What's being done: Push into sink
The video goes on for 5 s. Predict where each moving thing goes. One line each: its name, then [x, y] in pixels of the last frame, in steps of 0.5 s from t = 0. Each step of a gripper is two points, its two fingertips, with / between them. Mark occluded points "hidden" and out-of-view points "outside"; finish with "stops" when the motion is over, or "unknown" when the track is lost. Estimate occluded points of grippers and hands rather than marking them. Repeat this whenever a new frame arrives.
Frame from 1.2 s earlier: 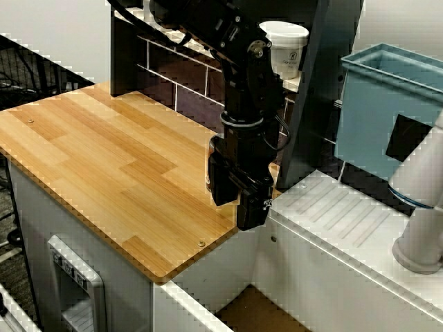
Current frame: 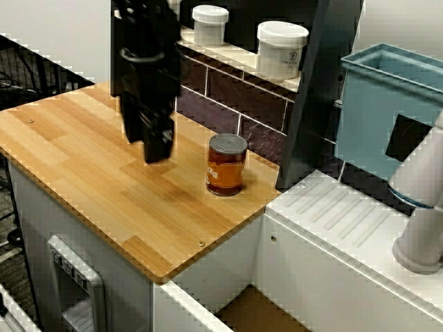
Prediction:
orange-labeled bean can: [226, 165] [226, 165] [226, 165] [226, 165] [239, 175] [251, 185] [265, 198] [269, 256] [265, 305] stops
black robot gripper: [135, 140]/[157, 160] [148, 137]/[170, 158] [160, 135]/[184, 155] [173, 133]/[197, 153] [188, 145]/[213, 166] [200, 153]/[224, 174] [208, 157]/[233, 179] [223, 175]/[249, 197] [233, 191]/[260, 217] [230, 197]/[257, 225] [230, 197]/[257, 225]

